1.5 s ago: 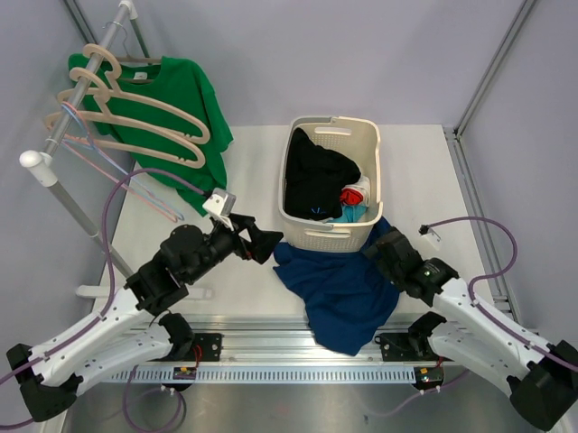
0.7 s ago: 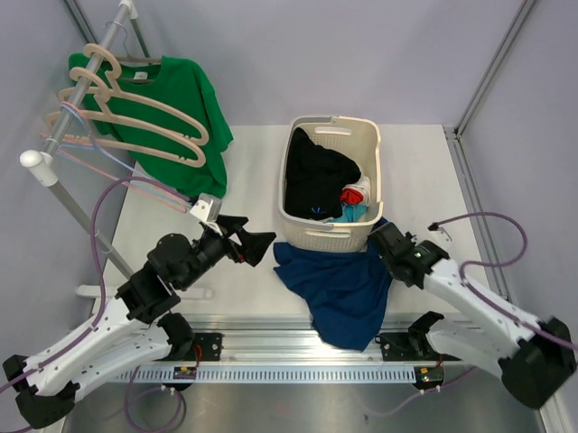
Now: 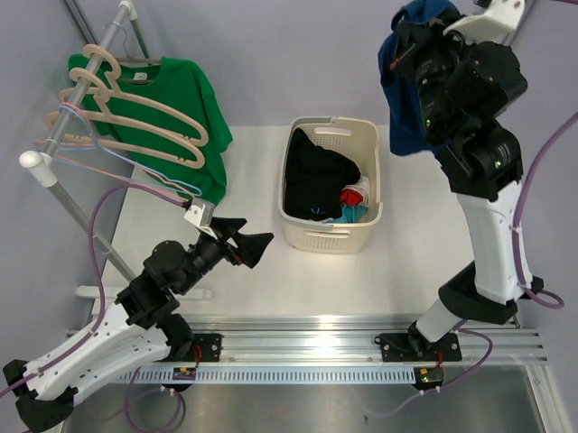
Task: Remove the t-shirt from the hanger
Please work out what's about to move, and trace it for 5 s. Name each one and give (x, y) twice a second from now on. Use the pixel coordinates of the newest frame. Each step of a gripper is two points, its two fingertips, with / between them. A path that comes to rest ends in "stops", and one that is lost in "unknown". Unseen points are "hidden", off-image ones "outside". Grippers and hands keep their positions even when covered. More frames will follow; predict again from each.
dark blue t-shirt: (417, 83) (389, 107) (361, 131) (341, 150) (333, 159) (331, 175) (332, 182) (337, 179) (340, 175) stops
robot's left gripper: (247, 220)/(272, 233) (245, 220)/(271, 231) (244, 219)/(272, 230) (244, 219)/(271, 229) (241, 217)/(269, 227) (238, 216)/(266, 226) (236, 217)/(265, 226) (239, 204)/(271, 211) (217, 144)/(258, 147) (198, 82)/(238, 77) (181, 73)/(213, 65)
robot's right gripper: (405, 23)/(405, 23) (341, 62)/(341, 62) (362, 90)/(362, 90) (377, 72)/(377, 72) (324, 100)/(324, 100) (325, 146)/(325, 146) (312, 169)/(318, 171) (312, 158)/(340, 164) (339, 166)/(370, 172) (331, 212)/(349, 214) (329, 214)/(343, 211)

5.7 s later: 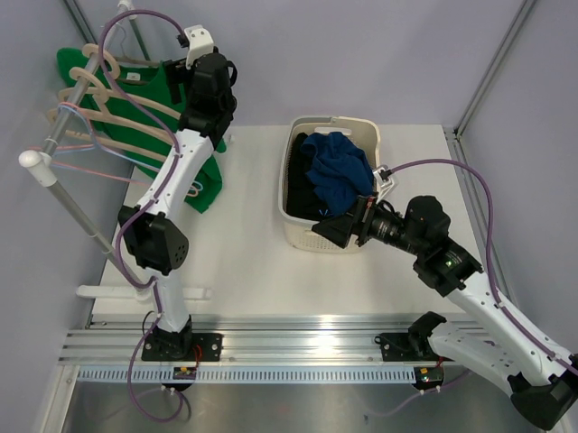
green t-shirt: (157, 123) (158, 123) (160, 123) (158, 123) (160, 124) (163, 124) (165, 123) (165, 123) (160, 119) (169, 128) (188, 135)
grey hanger with metal hook: (127, 67) (129, 67) (130, 67) (128, 67) (130, 67) (132, 66) (134, 64) (133, 63) (124, 58) (141, 64) (173, 67)
robot's left gripper: (166, 83)/(195, 73) (162, 89)/(194, 78) (157, 78)/(189, 66) (155, 80)/(185, 68) (156, 82)/(175, 74) (155, 78)/(167, 73) (154, 85)/(167, 80) (154, 83)/(155, 83) (143, 74)/(143, 74) (154, 85)/(155, 85) (172, 88)/(173, 87)

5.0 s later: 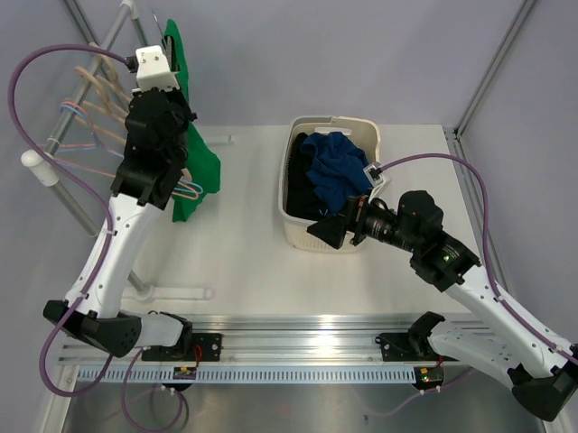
green t-shirt: (187, 135) (216, 133) (245, 156) (261, 191) (265, 205) (272, 207) (292, 213) (310, 222) (328, 243) (330, 238) (333, 231)
grey hanger with metal hook: (172, 67) (212, 79) (247, 105) (271, 141) (281, 159) (302, 159) (346, 151) (377, 150) (403, 177) (380, 173) (385, 163)
robot's left gripper: (171, 88)/(172, 88) (190, 98)/(191, 98) (200, 127)/(200, 127) (228, 166)/(228, 166) (233, 176)/(234, 176) (229, 177)/(244, 204) (232, 198)/(240, 225) (230, 201)/(238, 235) (272, 197)/(271, 234) (306, 219)/(305, 260) (301, 238)/(301, 239)
robot's right gripper: (309, 228)/(327, 219) (310, 227)/(328, 216) (337, 182)/(357, 159) (297, 137)/(318, 113) (265, 142)/(276, 133) (281, 138)/(281, 138) (333, 112)/(333, 112) (355, 110)/(355, 110) (398, 145)/(398, 145) (375, 144)/(375, 144) (373, 136)/(373, 136)

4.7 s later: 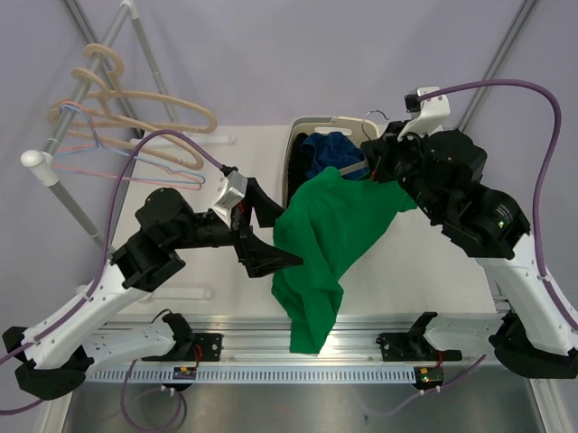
green t-shirt: (331, 236) (334, 229) (343, 219) (333, 226) (344, 228) (356, 228) (360, 258) (355, 269) (352, 272) stops
grey hanger with metal hook: (373, 171) (390, 159) (404, 154) (406, 152) (427, 163) (454, 176) (398, 192) (370, 208) (355, 216) (347, 220) (342, 225)
robot's left gripper: (303, 224)/(303, 258) (290, 228)/(290, 228) (243, 199)/(243, 199) (255, 203)/(255, 203) (278, 165)/(279, 165) (284, 196)/(284, 196) (277, 219)/(299, 234) (265, 192)/(288, 219) (295, 192)/(316, 221) (312, 215)/(321, 226) (309, 216)/(320, 232)
robot's right gripper: (365, 143)/(365, 143) (383, 130)/(383, 130) (412, 121)/(412, 121) (396, 120)/(396, 120) (435, 132)/(435, 132) (455, 143)/(455, 143) (394, 158)/(394, 158) (361, 181)/(361, 181) (346, 194)/(346, 194) (340, 195)/(340, 195) (341, 199)/(341, 199)

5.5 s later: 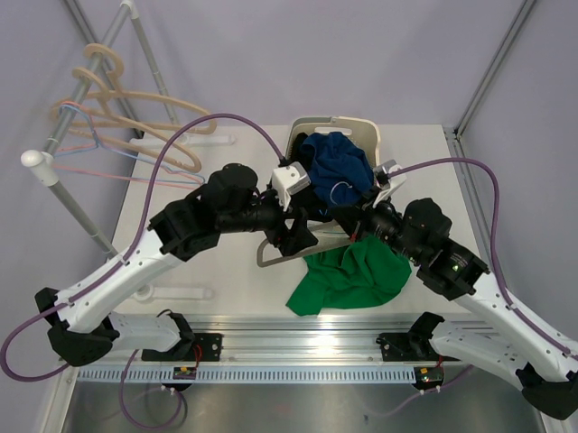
green t-shirt: (352, 274) (352, 273) (353, 271) (354, 259) (354, 253) (353, 253) (362, 255) (363, 259) (359, 266) stops
grey hanger with metal hook: (334, 229) (334, 232) (333, 231) (312, 218) (300, 213) (290, 219) (259, 203) (251, 153) (242, 97) (196, 74) (142, 66)
robot's left gripper: (302, 216)/(317, 241) (306, 233)/(306, 233) (307, 236)/(307, 236) (281, 219)/(281, 219) (273, 217)/(273, 217) (265, 228)/(265, 228) (236, 225)/(236, 225) (229, 164)/(229, 164) (255, 117)/(256, 117) (212, 95)/(212, 95) (166, 84)/(167, 83)
robot's right gripper: (330, 208)/(330, 208) (331, 209)/(331, 209) (327, 215)/(341, 204) (340, 210)/(366, 196) (335, 203)/(353, 196) (359, 189)/(359, 189) (408, 176)/(408, 176) (412, 174)/(443, 192) (375, 184)/(404, 194) (368, 189)/(396, 197) (366, 189)/(393, 197)

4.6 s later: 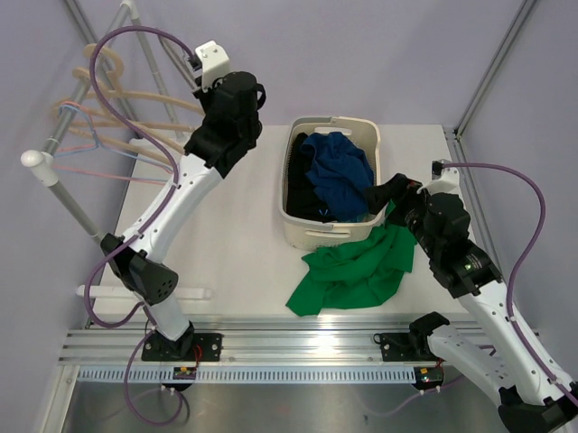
grey hanger with metal hook: (191, 72) (137, 65) (135, 68) (128, 69) (126, 69) (123, 70) (127, 73) stops
robot's left gripper: (204, 94)/(204, 93) (160, 81)/(160, 81) (153, 76)/(154, 75) (148, 79)/(148, 79) (150, 83)/(151, 83) (149, 98)/(178, 78) (224, 84)/(262, 82) (285, 186)/(316, 202) (265, 214)/(294, 231) (244, 219)/(273, 232) (236, 219)/(265, 230)
robot's right gripper: (366, 189)/(394, 197) (366, 189)/(393, 197) (369, 190)/(395, 198) (372, 191)/(398, 198) (373, 191)/(399, 198) (372, 191)/(398, 198) (371, 190)/(397, 199) (392, 212)/(410, 237) (385, 231)/(395, 260) (385, 236)/(390, 263) (425, 211)/(425, 211)

